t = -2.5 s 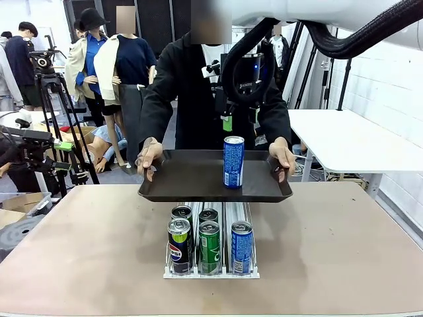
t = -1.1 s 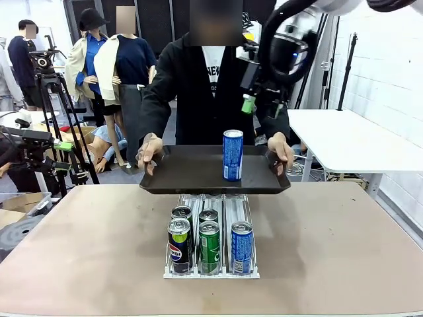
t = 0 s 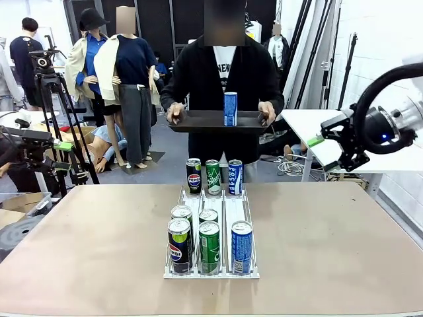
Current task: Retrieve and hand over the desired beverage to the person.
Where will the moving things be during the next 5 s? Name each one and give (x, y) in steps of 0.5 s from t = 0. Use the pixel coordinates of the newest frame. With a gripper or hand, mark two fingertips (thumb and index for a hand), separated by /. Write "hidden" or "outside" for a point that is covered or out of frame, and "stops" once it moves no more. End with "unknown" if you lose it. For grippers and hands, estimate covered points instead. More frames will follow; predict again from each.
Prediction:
black serving tray: (219, 122) (219, 143) (217, 153) (218, 157) (218, 159) stops
blue Pocari can: (231, 109) (229, 132) (227, 144) (227, 149) (228, 151) (229, 151) stops
green Chilsung soda can: (213, 177) (213, 177) (213, 177) (213, 177) (213, 177) (213, 177) (213, 158) (212, 125) (211, 114) stops
hand on the left: (175, 115)/(170, 122) (181, 137)/(173, 143) (182, 148)/(173, 154) (183, 150)/(171, 160) (197, 156)/(182, 168) (221, 165)/(204, 178) (214, 145)/(204, 166) (216, 119)/(204, 130) (219, 111)/(204, 118) stops
hand on the right: (266, 115)/(271, 122) (259, 135)/(265, 142) (256, 147)/(261, 153) (256, 152)/(261, 157) (256, 155)/(262, 159) (256, 156)/(262, 160) (257, 157)/(262, 160) stops
robot's right gripper: (323, 170)/(309, 146) (324, 176)/(318, 149) (324, 180)/(320, 152) stops

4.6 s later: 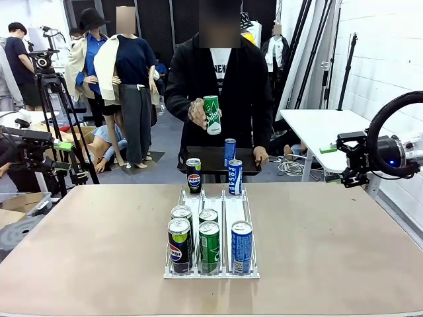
green Chilsung soda can: (212, 115) (212, 115) (212, 116) (213, 136) (213, 157) (213, 177) stops
hand on the left: (220, 113)/(205, 119) (220, 113)/(205, 119) (220, 114)/(204, 120) (221, 133)/(204, 140) (221, 151)/(205, 159) (221, 170)/(205, 178) (194, 158)/(180, 167) (182, 152)/(171, 160) (180, 150)/(170, 158) stops
hand on the right: (258, 160)/(264, 163) (258, 160)/(264, 163) (258, 160)/(264, 164) (259, 161)/(265, 164) (260, 161)/(265, 164) (260, 161)/(266, 164) (261, 161)/(268, 164) (258, 157)/(265, 162) (253, 153)/(259, 158) (256, 153)/(262, 158) (258, 150)/(263, 157)

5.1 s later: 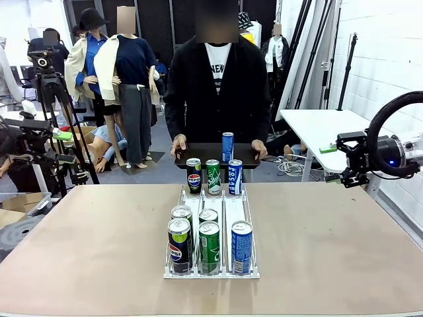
robot's left gripper: (71, 138)/(74, 159) (82, 121)/(81, 143) (112, 126)/(105, 145) (139, 132)/(127, 147) (166, 141)/(146, 150) (189, 160)/(165, 162) (208, 185)/(181, 182) (217, 201)/(188, 195) (221, 210)/(192, 202) stops

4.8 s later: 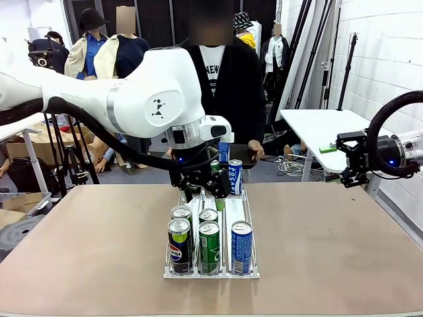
robot's left gripper: (220, 209)/(191, 201) (220, 208)/(191, 201) (222, 212)/(193, 204) (228, 214)/(198, 206) (233, 223)/(201, 214) (230, 226)/(198, 216) (226, 231)/(194, 220) (223, 232)/(193, 220) (224, 236)/(195, 224) (225, 239)/(197, 227) (226, 241)/(197, 230)

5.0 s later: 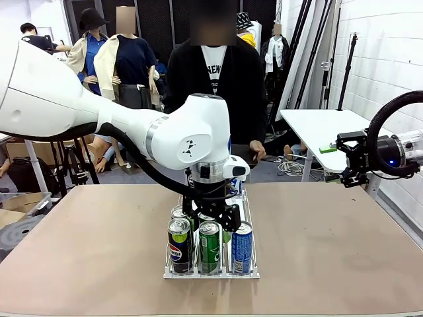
green Chilsung soda can: (210, 248) (210, 248) (210, 248) (210, 248) (209, 247) (209, 247) (206, 233) (198, 210) (182, 188) (144, 173) (106, 157)
green Chilsung soda can: (209, 234) (209, 234) (209, 234) (209, 234) (209, 234) (209, 234) hidden (213, 247) (208, 248) stops
robot's left gripper: (226, 241)/(197, 230) (227, 242)/(198, 231) (226, 242)/(198, 232) (220, 243)/(202, 236) (220, 242)/(202, 236) (219, 242)/(202, 235) (215, 226)/(197, 219) (210, 204)/(190, 197) (194, 180)/(173, 174) (155, 155)/(134, 150) (106, 143)/(86, 140)

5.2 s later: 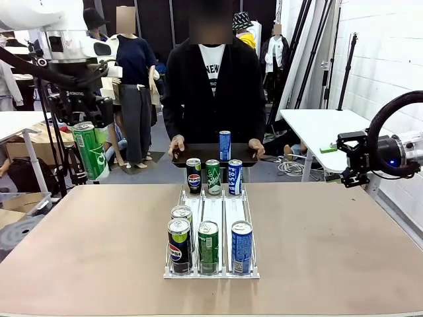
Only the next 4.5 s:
black serving tray: (215, 156) (215, 156) (215, 154) (217, 146) (218, 138) (215, 143) (216, 157) (216, 173) stops
blue Pocari can: (225, 147) (225, 147) (225, 145) (227, 135) (230, 126) (229, 129) (230, 141) (233, 155) (234, 157) (232, 160)
green Chilsung soda can: (91, 151) (95, 151) (98, 151) (98, 151) (98, 151) (98, 151) (99, 151) (101, 149) (106, 141) (123, 123)
hand on the left: (182, 150)/(170, 156) (182, 150)/(170, 156) (182, 148)/(170, 155) (182, 138)/(170, 146) (183, 128)/(169, 137) (174, 130)/(158, 142) (167, 143)/(147, 157) (162, 158)/(141, 171) (163, 160)/(141, 174) (147, 165)/(139, 174)
hand on the right: (255, 149)/(260, 157) (255, 149)/(260, 157) (256, 147)/(261, 155) (259, 137)/(266, 147) (262, 128)/(270, 140) (264, 129)/(275, 142) (270, 139)/(284, 154) (277, 154)/(291, 166) (278, 154)/(293, 167) (284, 163)/(291, 171)
robot's left gripper: (101, 143)/(81, 140) (105, 140)/(86, 139) (106, 142)/(88, 141) (106, 142)/(88, 141) (106, 142)/(88, 141) (106, 142)/(88, 141) (106, 142)/(88, 141) (108, 141)/(89, 141) (115, 131)/(95, 131) (129, 113)/(110, 113)

